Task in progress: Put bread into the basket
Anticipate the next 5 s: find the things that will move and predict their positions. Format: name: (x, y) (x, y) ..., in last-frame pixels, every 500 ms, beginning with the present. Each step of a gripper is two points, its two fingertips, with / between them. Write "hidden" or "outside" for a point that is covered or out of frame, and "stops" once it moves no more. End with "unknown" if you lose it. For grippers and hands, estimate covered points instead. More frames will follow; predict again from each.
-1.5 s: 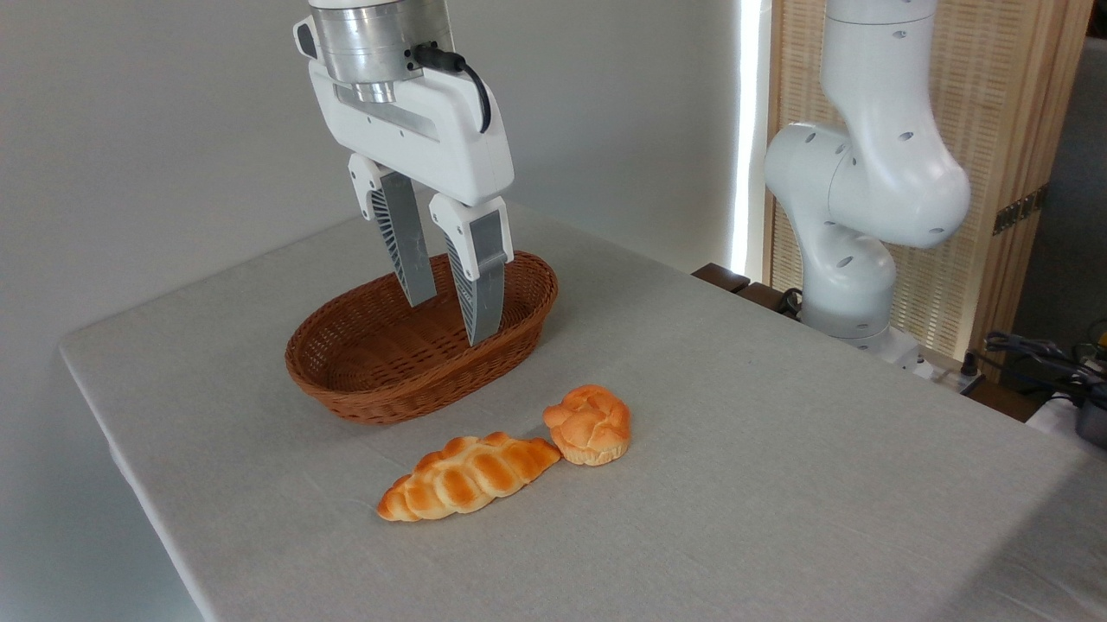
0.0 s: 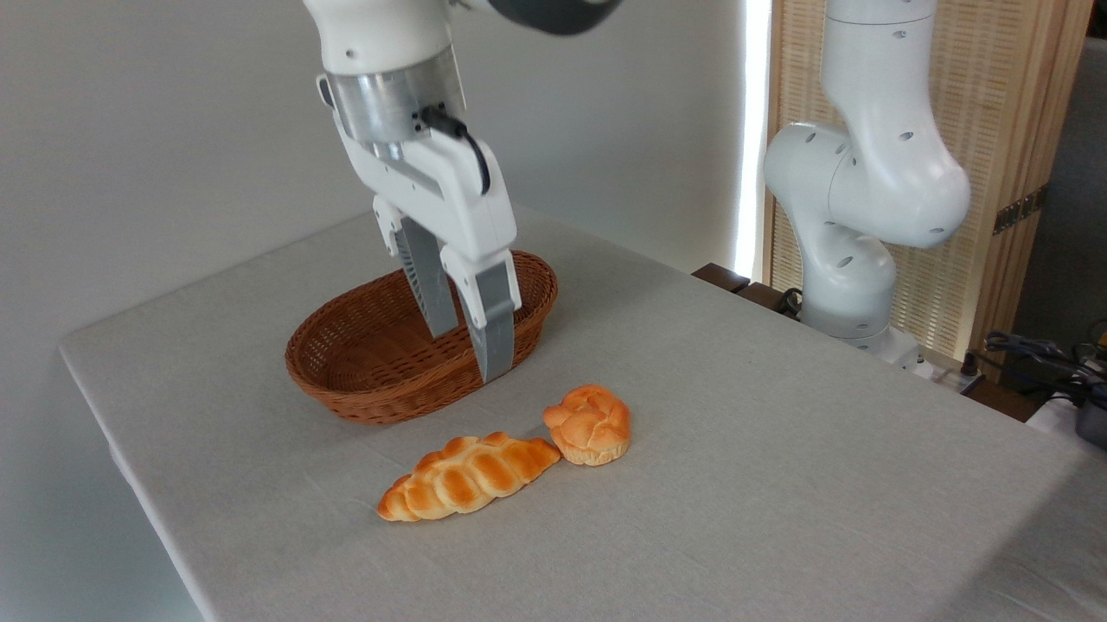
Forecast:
long braided bread: (469, 477) (469, 477) (469, 477) (469, 477) (469, 477) (456, 458) (440, 433) (424, 409) (414, 392) (406, 377) (398, 361)
robot gripper: (445, 332)/(495, 377) (446, 418)/(484, 470) (460, 434)/(498, 480) (460, 447)/(495, 491) (462, 453)/(495, 491) (451, 431)/(481, 466) (437, 403)/(465, 435) (423, 374)/(448, 404) (406, 350)/(433, 381) (388, 328)/(418, 361) (370, 306)/(403, 340)

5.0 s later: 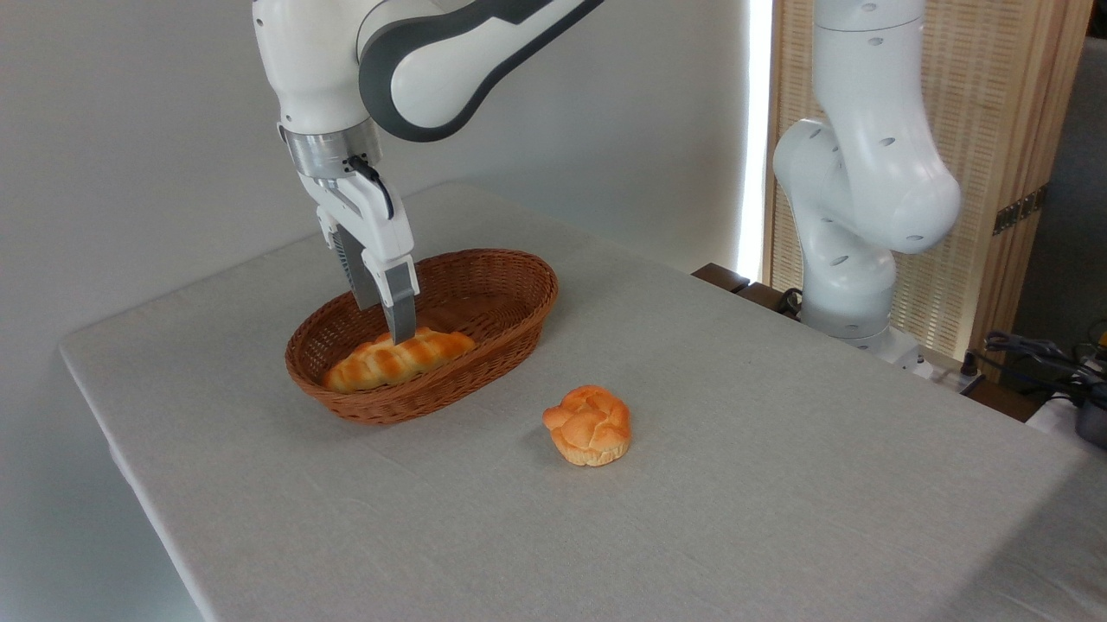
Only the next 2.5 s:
robot gripper: (370, 306)/(403, 340) (380, 289)/(420, 331) (397, 293)/(455, 341) (405, 299)/(465, 345) (415, 306)/(469, 350) (410, 302)/(459, 344)

